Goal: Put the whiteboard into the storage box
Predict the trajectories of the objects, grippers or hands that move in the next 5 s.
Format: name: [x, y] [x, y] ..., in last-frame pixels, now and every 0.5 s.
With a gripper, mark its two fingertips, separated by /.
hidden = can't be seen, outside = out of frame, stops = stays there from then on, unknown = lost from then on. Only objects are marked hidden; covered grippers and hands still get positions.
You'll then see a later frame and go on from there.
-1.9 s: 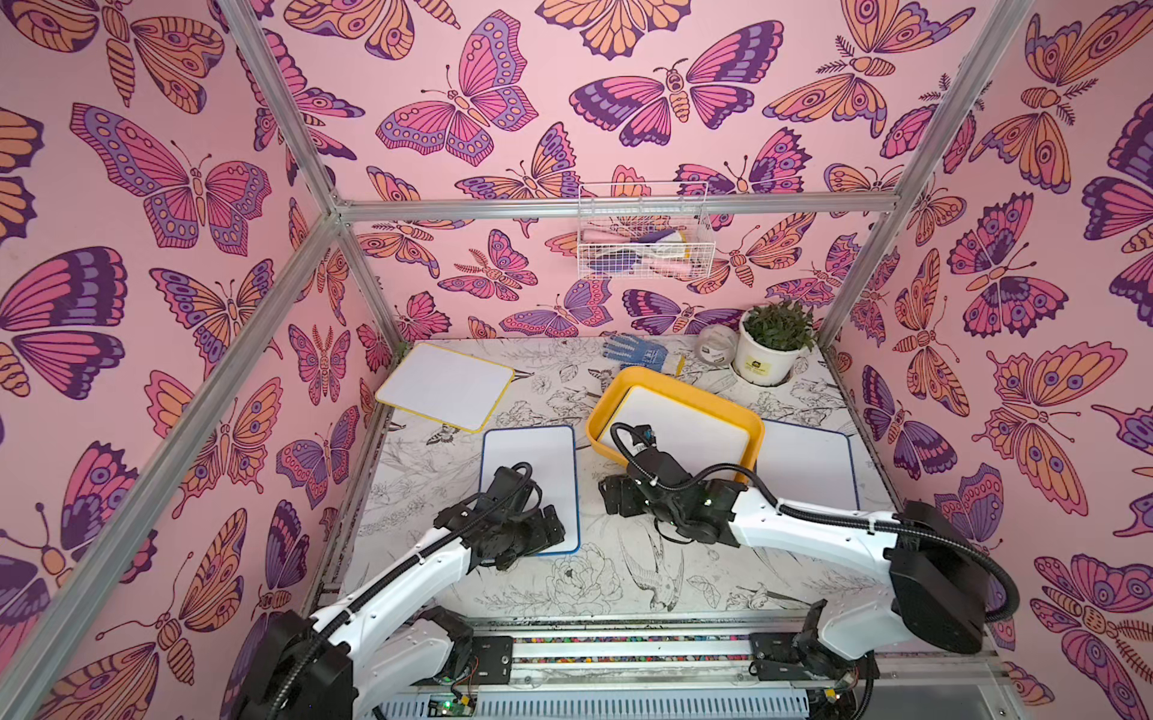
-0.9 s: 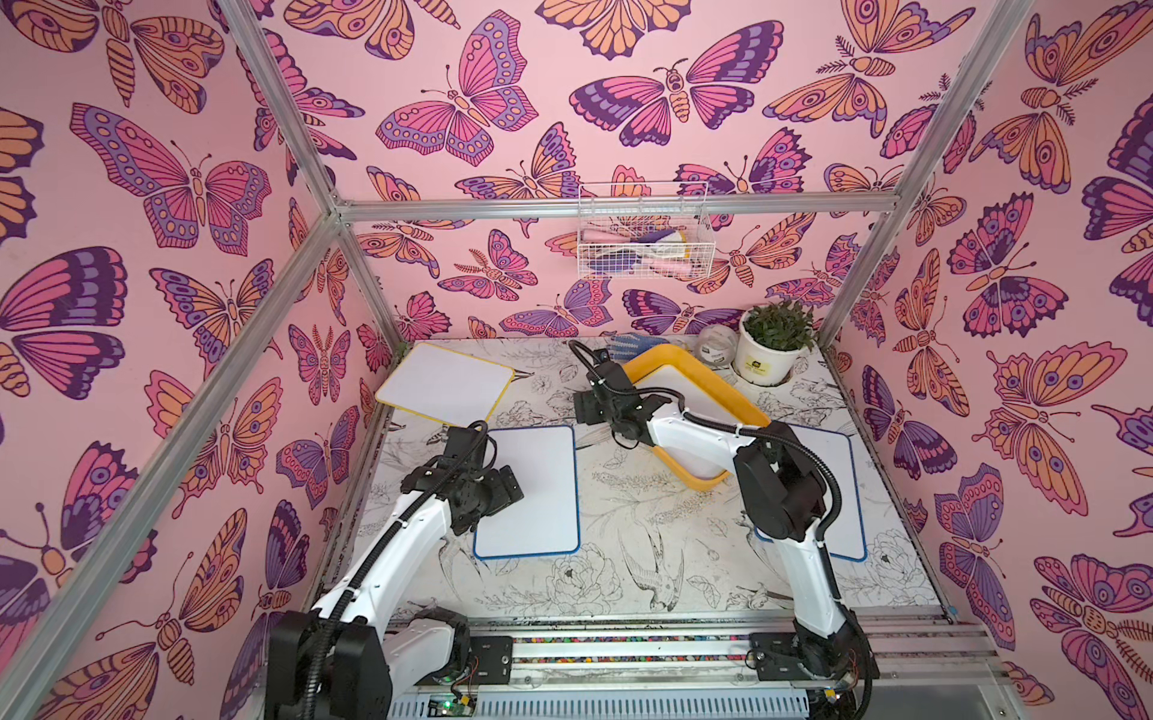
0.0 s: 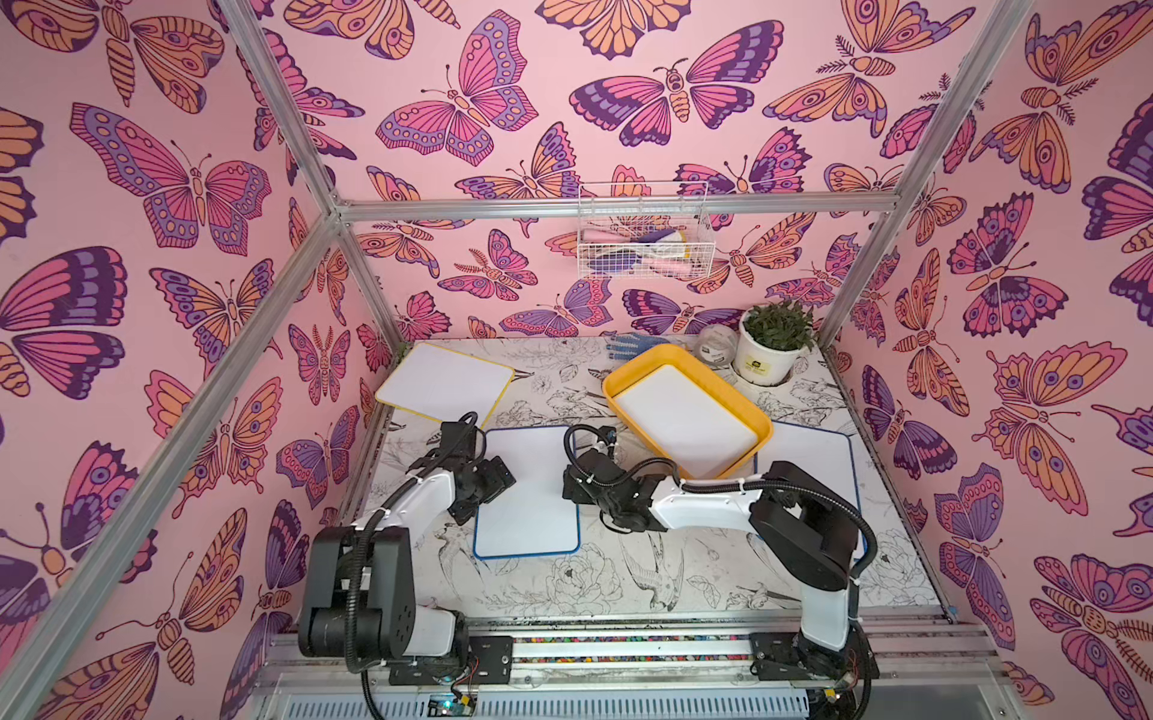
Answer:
blue-framed whiteboard: [528, 490] [535, 486] [543, 483] [545, 483] [548, 484] [546, 482] [546, 482] [546, 482] [552, 481] stops
robot's left gripper: [474, 507]/[507, 480] [485, 505]/[517, 479] [496, 509]/[530, 486] [495, 508]/[530, 485] [496, 495]/[529, 473] [496, 486]/[530, 467] [500, 475]/[534, 459] [502, 472]/[535, 457] [511, 473]/[543, 458] [507, 477]/[539, 460] [507, 483]/[538, 464]
robot's right gripper: [565, 474]/[599, 477] [551, 476]/[584, 481] [557, 474]/[592, 475] [568, 475]/[603, 470] [559, 469]/[594, 466] [556, 466]/[589, 468] [567, 469]/[594, 485] [574, 460]/[594, 485] [561, 463]/[579, 483] [565, 458]/[577, 471] [570, 454]/[575, 461]

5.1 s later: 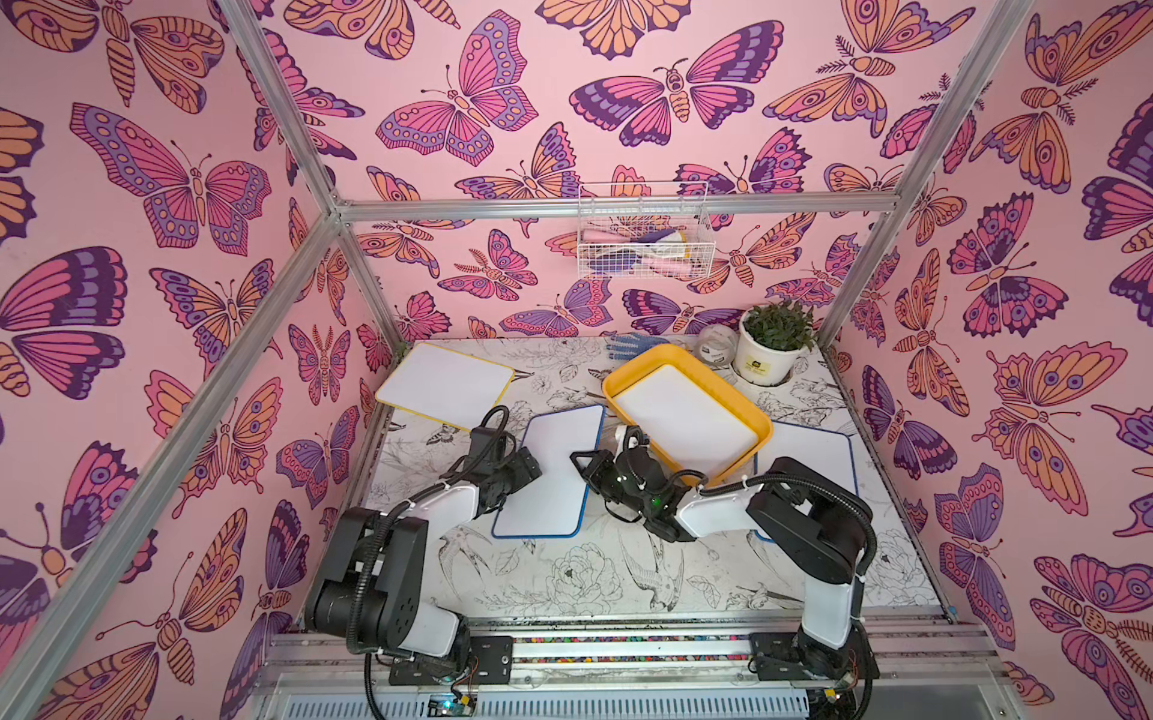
blue-framed whiteboard: [551, 472] [548, 475] [550, 464] [576, 430] [605, 398] [616, 381] [622, 382] [620, 386] [615, 392] [609, 397] [624, 401]
robot's left gripper: [507, 485]/[537, 464] [512, 493]/[541, 469] [512, 481]/[537, 454] [521, 475]/[540, 446] [554, 481]/[567, 450] [567, 453]/[570, 428] [573, 422]/[572, 411] [572, 409]/[572, 407] [540, 403]/[540, 401] [539, 407]/[540, 406] [565, 398]/[565, 397]
robot's right gripper: [571, 455]/[575, 460] [574, 463]/[575, 465] [577, 451]/[579, 452] [601, 419]/[602, 421] [628, 394]/[629, 395] [642, 381]/[642, 383] [646, 385]/[647, 387] [647, 388]/[647, 390] [652, 389]/[657, 406] [706, 401]/[718, 421] [699, 390]/[706, 408]

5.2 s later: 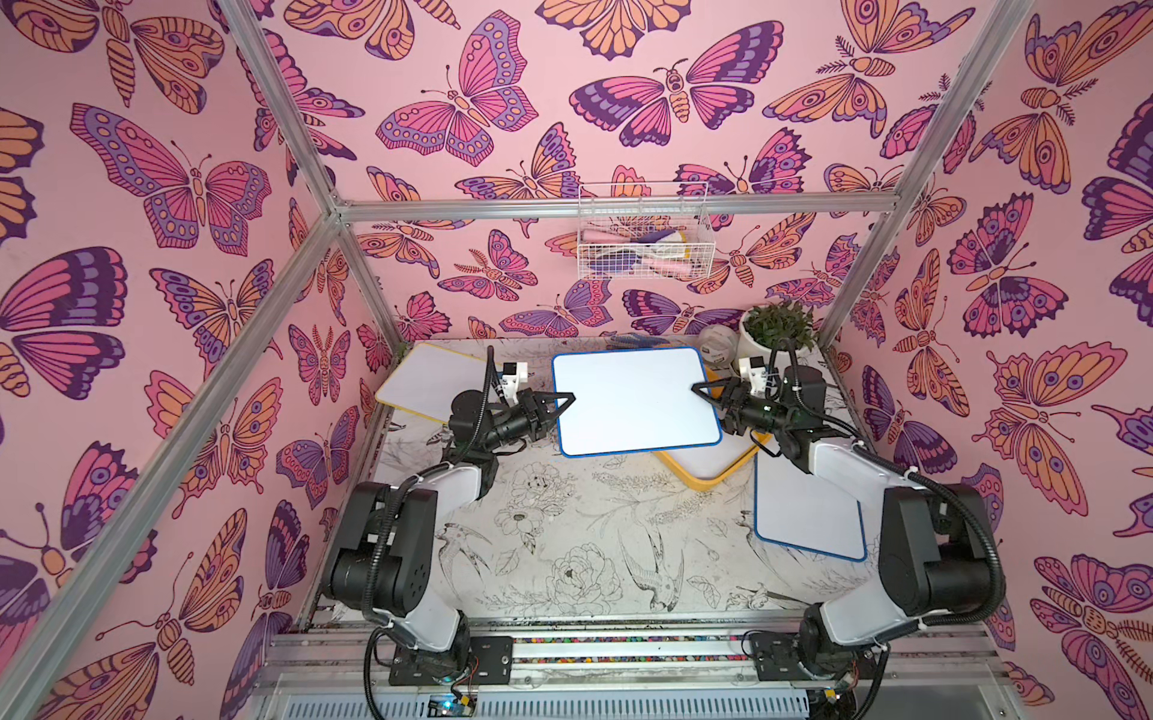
blue-framed whiteboard: [636, 401] [641, 387] [647, 374] [660, 379] [706, 383] [723, 397] [711, 407] [696, 403] [688, 405] [685, 414] [686, 418]
robot's left gripper: [573, 397]/[573, 395] [582, 380]/[582, 379] [586, 368]/[586, 366] [563, 372]/[569, 356] [522, 407]/[548, 389] [510, 419]/[541, 401] [494, 418]/[528, 401] [485, 419]/[518, 401] [478, 423]/[508, 402] [466, 434]/[494, 410] [468, 436]/[495, 412]
robot's right gripper: [694, 388]/[699, 405] [694, 381]/[695, 391] [698, 376]/[698, 378] [711, 378]/[711, 379] [750, 401]/[750, 403] [767, 410]/[767, 413] [741, 421]/[741, 424] [719, 406]/[720, 408] [711, 403]/[717, 419] [704, 422]/[717, 446] [702, 426]/[725, 460]

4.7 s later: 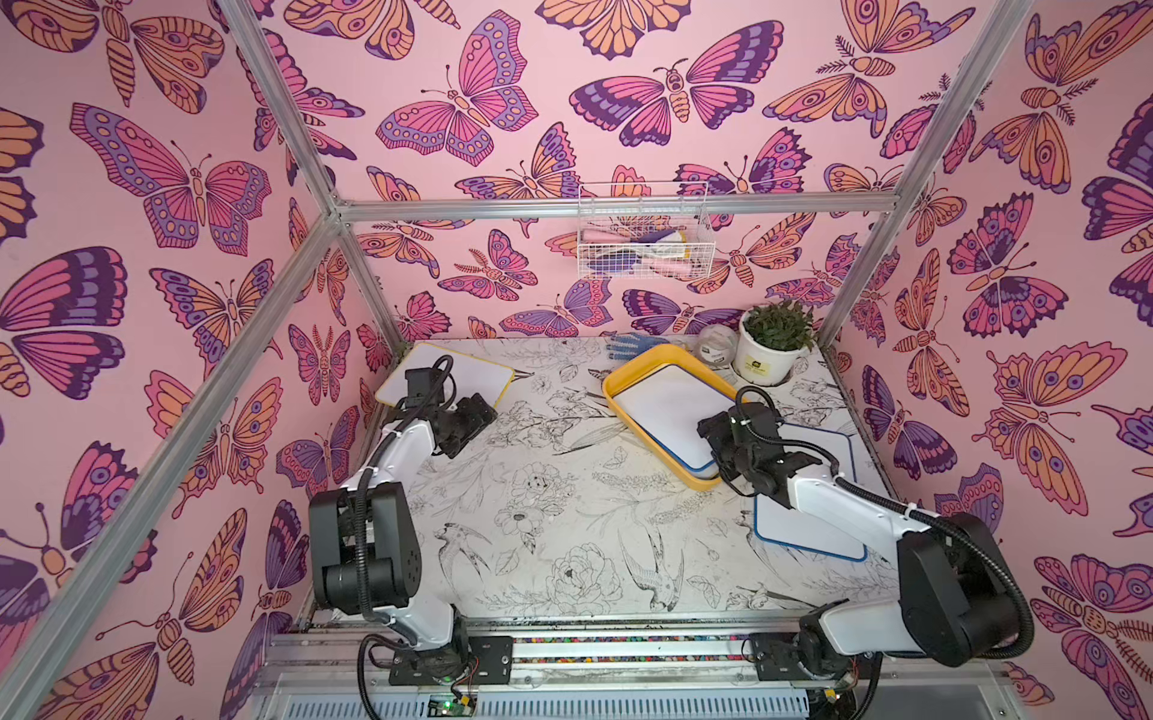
yellow-framed whiteboard: [445, 385] [445, 385] [445, 385] [445, 385] [445, 385] [446, 386] [468, 404] [515, 438] [536, 453] stops
robot's left gripper: [468, 437]/[495, 413] [468, 436]/[495, 412] [472, 443]/[498, 420] [475, 415]/[501, 397] [480, 414]/[506, 401] [480, 422]/[506, 410] [508, 437]/[535, 428] [581, 486]/[610, 479] [539, 477]/[567, 461] [508, 509]/[532, 483] [505, 516]/[528, 477]
robot's right gripper: [701, 423]/[718, 452] [710, 421]/[736, 455] [698, 417]/[731, 439] [669, 421]/[703, 430] [657, 424]/[690, 429] [656, 424]/[689, 429] [658, 426]/[691, 432] [669, 422]/[703, 430] [633, 434]/[669, 434] [559, 444]/[594, 431] [542, 432]/[573, 412]

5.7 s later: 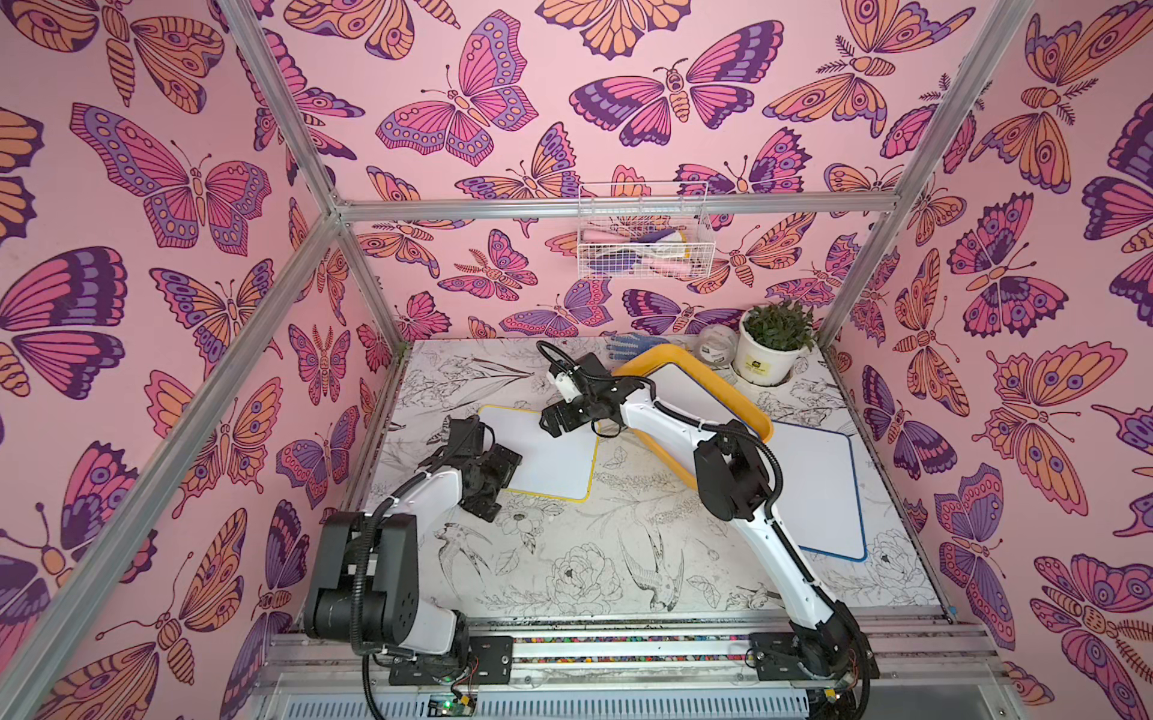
yellow-framed whiteboard: [535, 452] [538, 449] [538, 456] [533, 472] [528, 489] stops
robot's left gripper: [499, 504]/[518, 464] [496, 486]/[512, 447] [489, 478]/[507, 440] [475, 482]/[499, 448] [477, 492]/[509, 464] [482, 490]/[517, 467] [492, 486]/[526, 464] [465, 471]/[503, 450] [465, 485]/[501, 462] [479, 479]/[511, 456] [488, 474]/[520, 452]
robot's right gripper: [540, 424]/[570, 409] [544, 428]/[574, 414] [557, 442]/[588, 431] [546, 506]/[582, 502] [558, 487]/[597, 485] [548, 474]/[587, 473] [547, 476]/[586, 476] stops

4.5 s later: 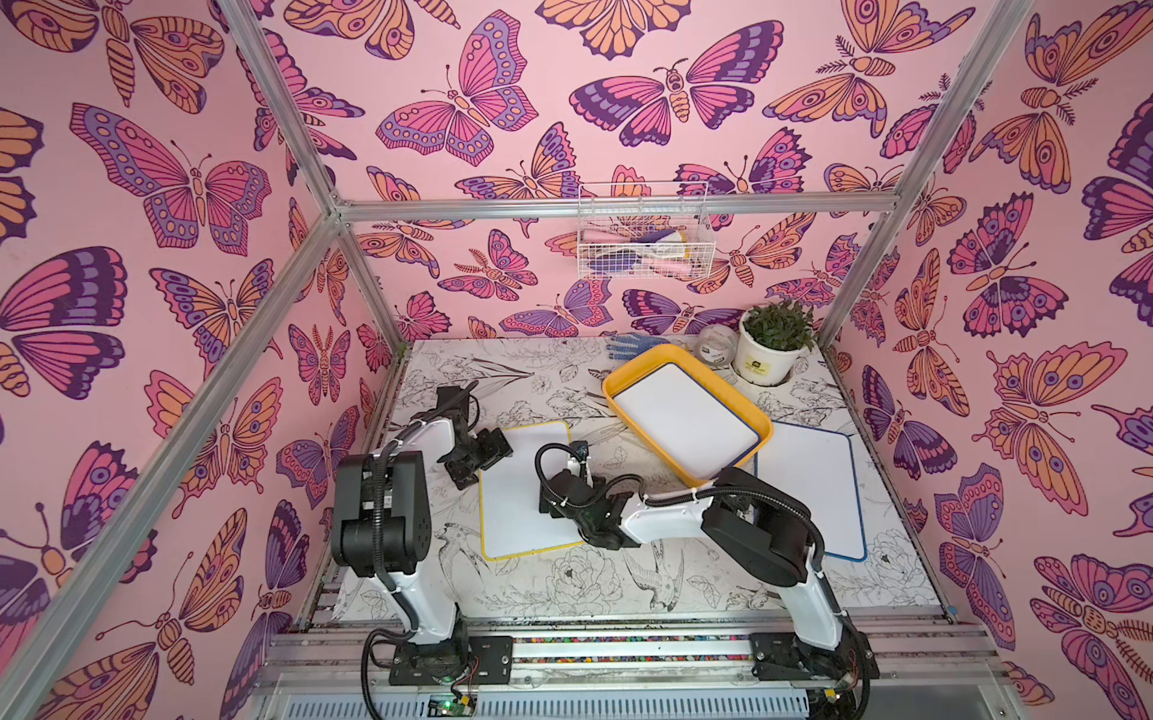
robot's left gripper: [479, 479]/[511, 456] [488, 474]/[520, 452] [490, 473]/[523, 452] [489, 472]/[522, 451] [489, 470]/[521, 449] [491, 469]/[522, 447] [495, 467]/[525, 445] [494, 462]/[525, 441] [492, 459]/[523, 438] [492, 460]/[522, 438] [505, 467]/[533, 443]
robot's right gripper: [542, 484]/[582, 481] [543, 478]/[582, 481] [555, 459]/[585, 479] [564, 450]/[584, 479] [562, 453]/[584, 479] [548, 470]/[585, 477] [557, 465]/[586, 484] [564, 461]/[582, 489] [565, 456]/[581, 478] [561, 449]/[583, 469] [563, 461]/[598, 467]

